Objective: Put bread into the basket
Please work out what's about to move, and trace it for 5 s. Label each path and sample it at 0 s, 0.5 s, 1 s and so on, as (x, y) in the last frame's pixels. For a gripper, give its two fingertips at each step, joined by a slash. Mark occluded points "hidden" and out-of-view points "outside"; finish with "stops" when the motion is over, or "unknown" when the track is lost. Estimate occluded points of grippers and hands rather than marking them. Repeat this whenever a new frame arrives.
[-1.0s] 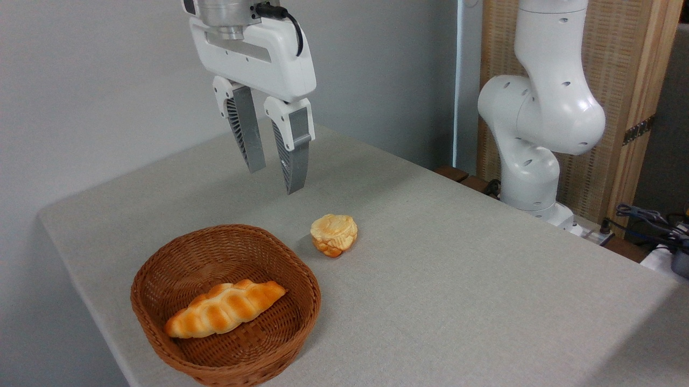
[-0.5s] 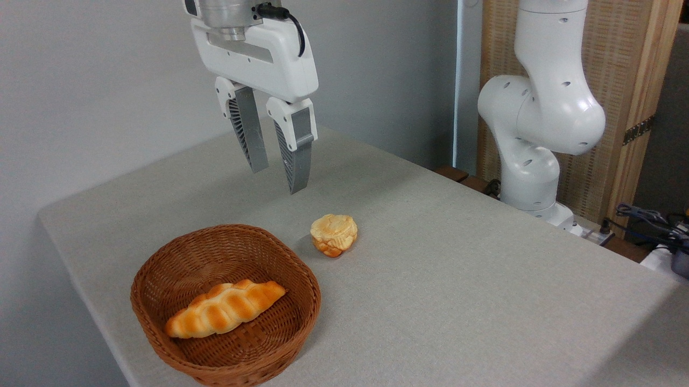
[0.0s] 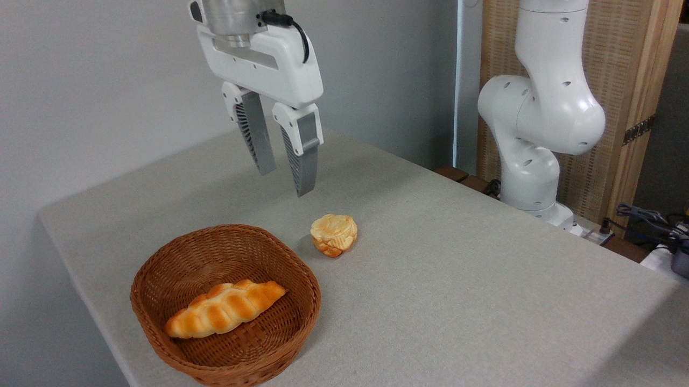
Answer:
round bread roll: (334, 234) (334, 234) (334, 234) (334, 234) (334, 234) (334, 234) (333, 234) (333, 235) (333, 235) (321, 198) (229, 210)
robot gripper: (268, 172)/(306, 193) (308, 183)/(343, 205) (312, 194)/(345, 218) (315, 206)/(346, 230) (318, 214)/(347, 238) (321, 220)/(347, 242) (322, 226)/(346, 245) (322, 226)/(345, 244) (325, 229)/(341, 241) (314, 192)/(332, 203) (224, 203)/(241, 216)

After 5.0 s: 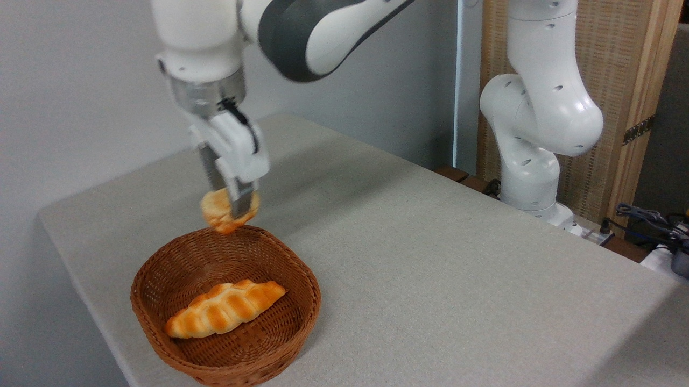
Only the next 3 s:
round bread roll: (229, 210) (207, 239) (189, 263) stops
robot gripper: (224, 203)/(241, 216) (207, 201)/(231, 225) (198, 198)/(228, 230) (220, 192)/(254, 219) (240, 186)/(276, 209) (252, 183)/(289, 206) (258, 185)/(297, 207)

